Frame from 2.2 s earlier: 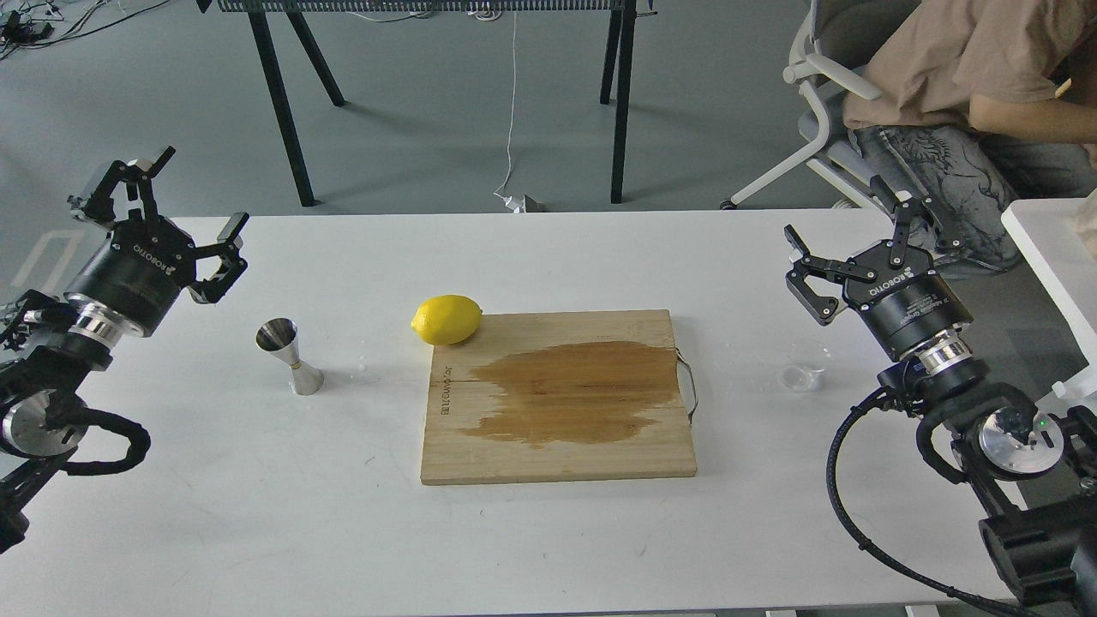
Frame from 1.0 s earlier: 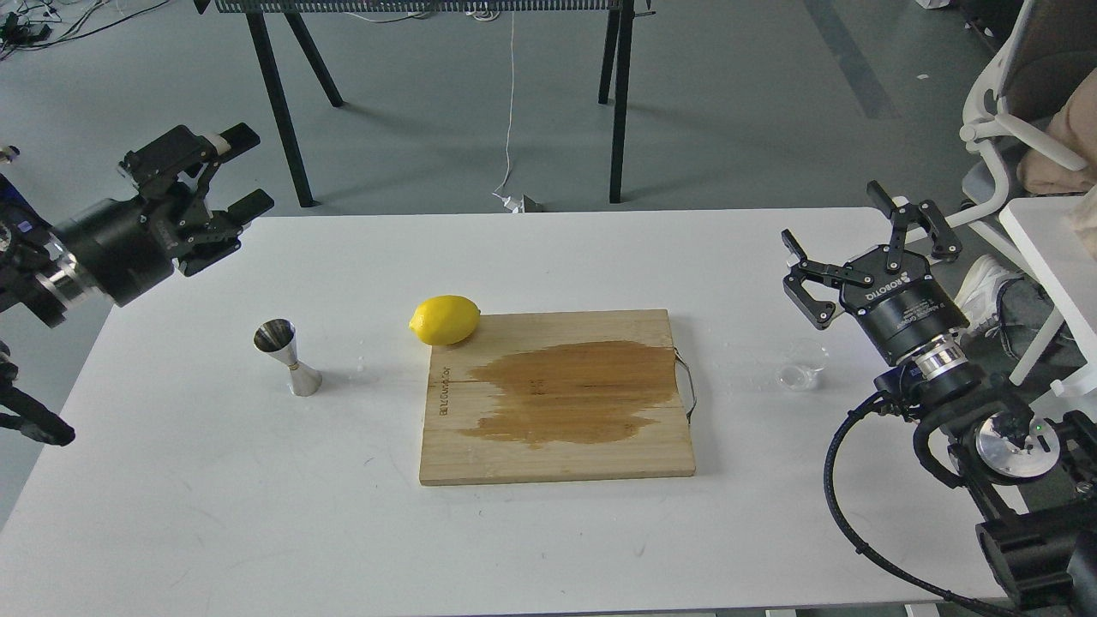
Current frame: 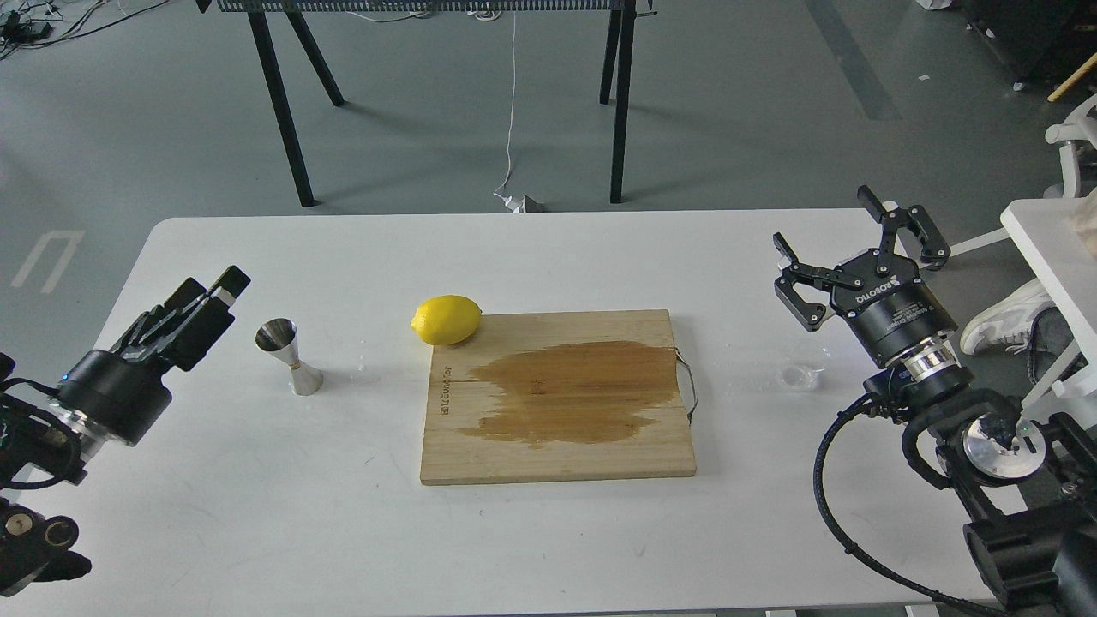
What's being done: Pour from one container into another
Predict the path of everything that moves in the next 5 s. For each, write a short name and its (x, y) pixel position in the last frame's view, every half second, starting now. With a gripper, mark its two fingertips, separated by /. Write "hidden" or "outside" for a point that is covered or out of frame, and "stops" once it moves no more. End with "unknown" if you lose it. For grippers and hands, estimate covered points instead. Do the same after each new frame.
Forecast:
steel jigger: (290, 357) (290, 357) (290, 357) (290, 357) (290, 357) (290, 357) (290, 357) (290, 357) (290, 357) (289, 355) (304, 335)
robot's left gripper: (243, 277)/(201, 285) (260, 370)/(208, 366) (269, 366)/(215, 363) (298, 367)/(245, 363) (312, 365)/(260, 360) (324, 350)/(272, 345) (338, 356)/(286, 350) (337, 349)/(287, 344) (330, 345)/(294, 342) (319, 355)/(303, 352) (311, 350)/(307, 349)

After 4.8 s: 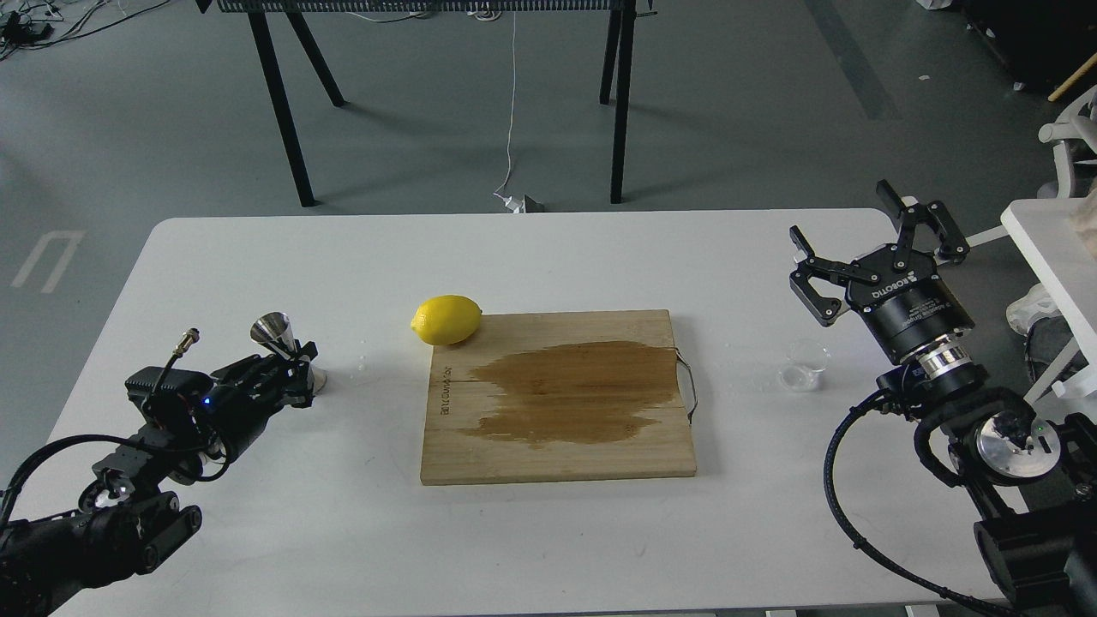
steel jigger: (288, 353) (340, 296) (393, 238) (462, 230) (531, 284) (558, 328) (540, 338) (535, 342) (537, 352) stops
robot's left gripper: (312, 351)/(306, 350) (306, 309)/(302, 308) (358, 163)/(354, 161) (486, 230)/(482, 227) (573, 299)/(569, 296) (583, 329)/(578, 326) (565, 338)/(558, 333) (563, 345)/(549, 335) (566, 355)/(544, 339) (581, 368)/(547, 343) (578, 378)/(544, 353)
robot's right gripper: (881, 185)/(800, 225) (884, 183)/(803, 223) (941, 185)/(860, 232) (928, 185)/(846, 226) (945, 180)/(860, 215) (944, 193)/(860, 226) (943, 195)/(860, 228) (946, 196)/(862, 229) stops

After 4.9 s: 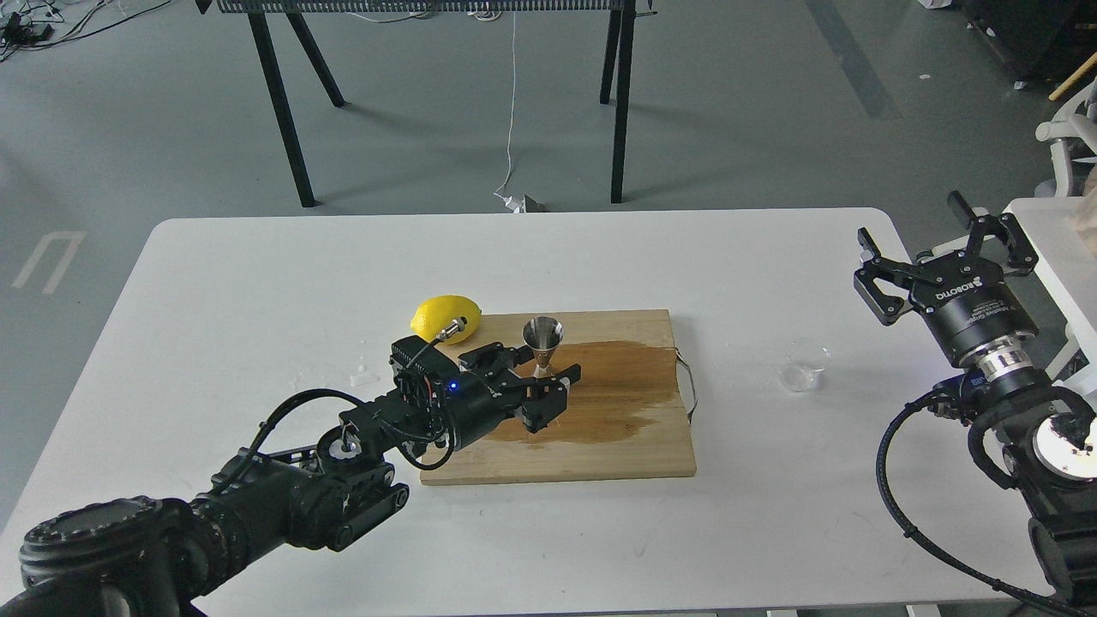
robot's left gripper: (579, 375)/(544, 351) (577, 381)/(542, 357) (560, 386)/(525, 362) (542, 388)/(508, 365) (383, 367)/(347, 352) (346, 315)/(329, 341) (191, 173)/(236, 224) (164, 173)/(215, 224) stops
robot's right gripper: (952, 196)/(868, 228) (953, 195)/(869, 228) (953, 195)/(869, 227) (953, 196)/(869, 228) (950, 209)/(867, 240) (972, 263)/(888, 291) (963, 365)/(882, 386) (884, 377)/(816, 391) (836, 385)/(773, 398) (834, 374)/(771, 386) (835, 360)/(777, 371)

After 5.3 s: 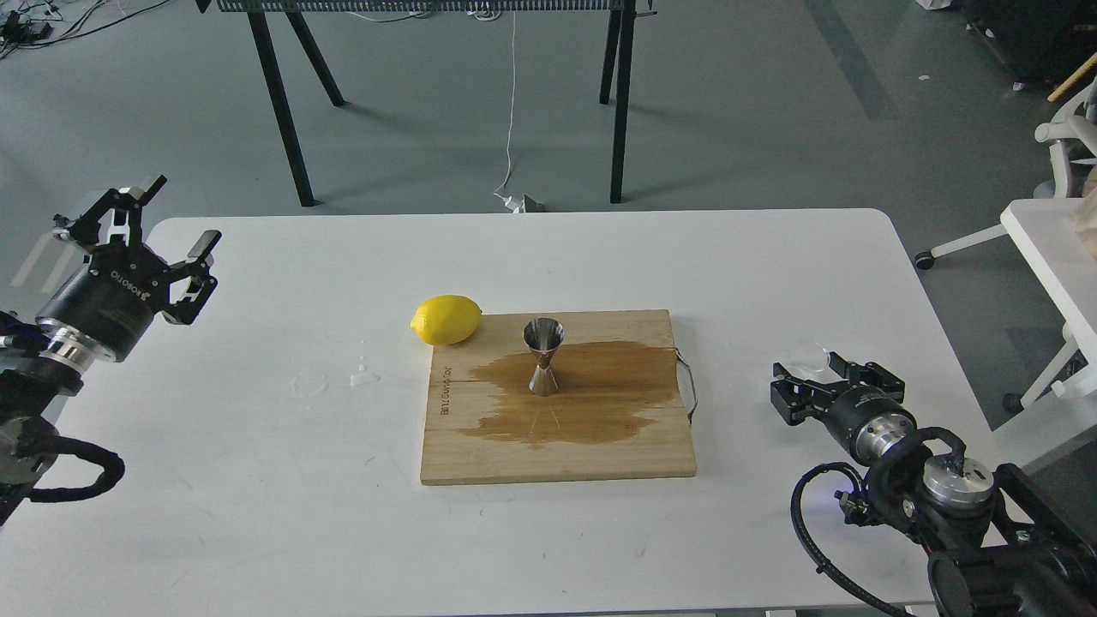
small clear glass cup: (806, 365) (803, 365) (798, 364) (774, 333) (700, 278) (616, 268) (569, 286) (554, 291) stops
robot's left gripper: (162, 182)/(213, 232) (153, 187)/(204, 237) (151, 193)/(201, 242) (149, 195)/(199, 244) (155, 196)/(205, 245) (156, 197)/(206, 246) (156, 197)/(206, 246) (154, 200)/(204, 248) (151, 201)/(200, 250) stops
robot's right gripper: (832, 357)/(782, 366) (823, 354)/(787, 361) (809, 356)/(789, 360) (776, 330)/(757, 337) (719, 237)/(701, 252) (611, 248)/(602, 269) (567, 263)/(565, 283) (545, 270)/(548, 289) (560, 268)/(564, 287) (544, 274)/(550, 291) (547, 275)/(555, 292)

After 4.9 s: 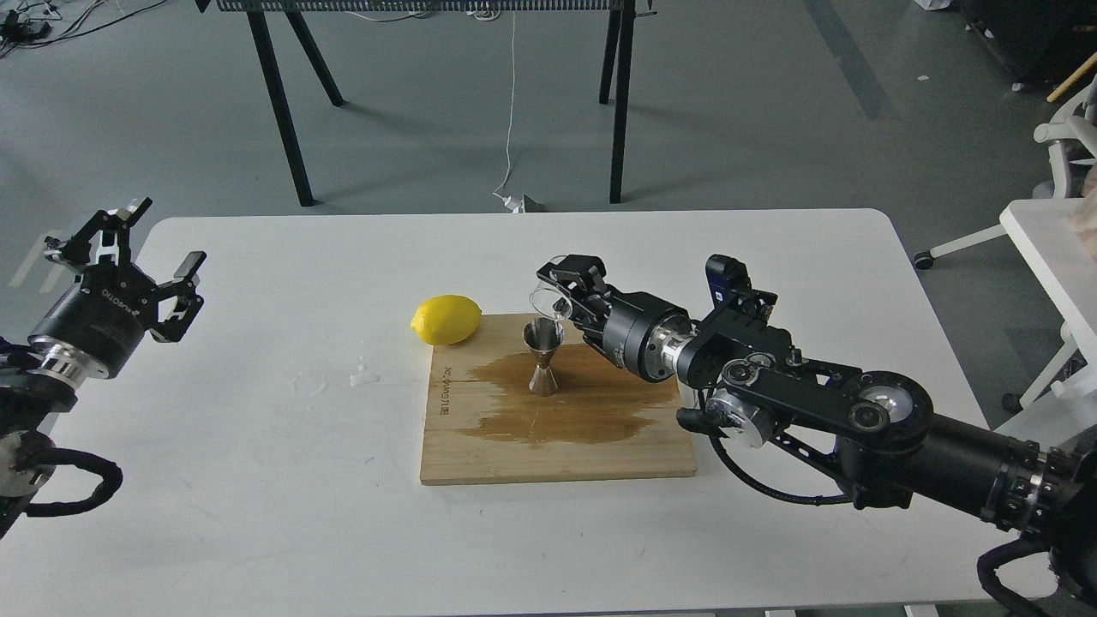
small clear glass cup: (554, 298) (547, 298) (544, 290) (543, 289) (544, 284) (580, 249) (690, 238) (854, 315) (873, 362) (843, 354) (815, 362)
robot's left gripper: (147, 204)/(197, 253) (147, 207)/(197, 256) (147, 208)/(196, 257) (147, 208)/(197, 257) (149, 209)/(198, 258) (149, 210)/(199, 258) (149, 210)/(199, 258) (154, 214)/(203, 262) (163, 220)/(211, 268) stops
robot's right gripper: (546, 275)/(554, 292) (538, 282)/(548, 298) (541, 275)/(553, 289) (534, 282)/(547, 295) (525, 282)/(539, 293) (528, 256)/(539, 273) (695, 207)/(679, 227) (869, 317)/(846, 321) (884, 354)/(862, 355) (850, 346)/(828, 347) (834, 352)/(799, 355)

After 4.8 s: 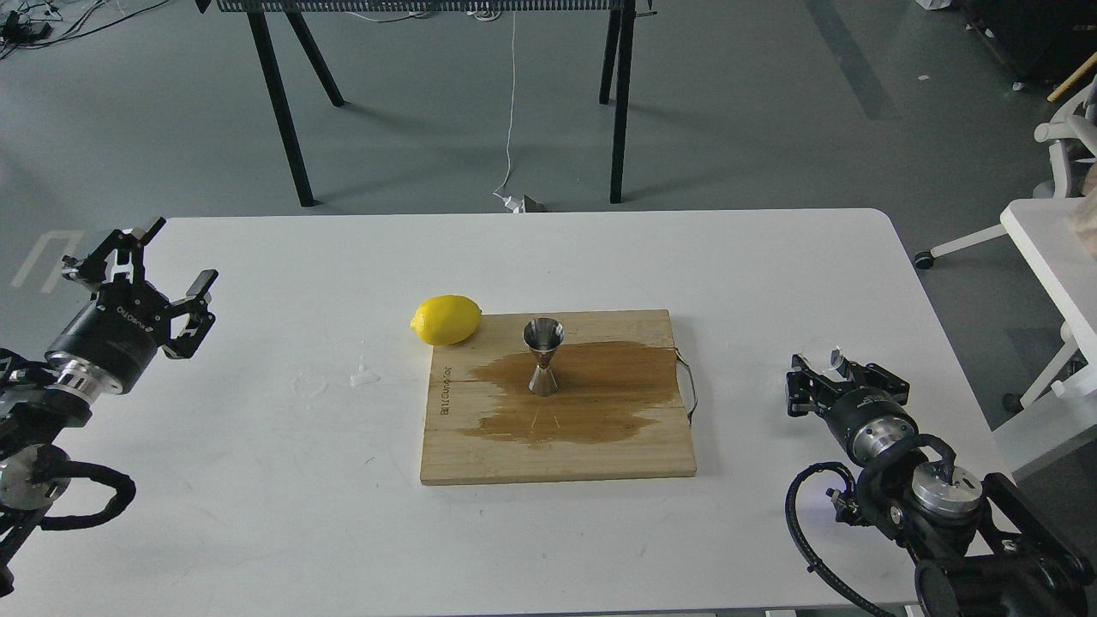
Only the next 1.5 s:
robot's right gripper: (831, 355)/(805, 357) (835, 354)/(790, 358) (840, 353)/(777, 360) (910, 330)/(835, 342)

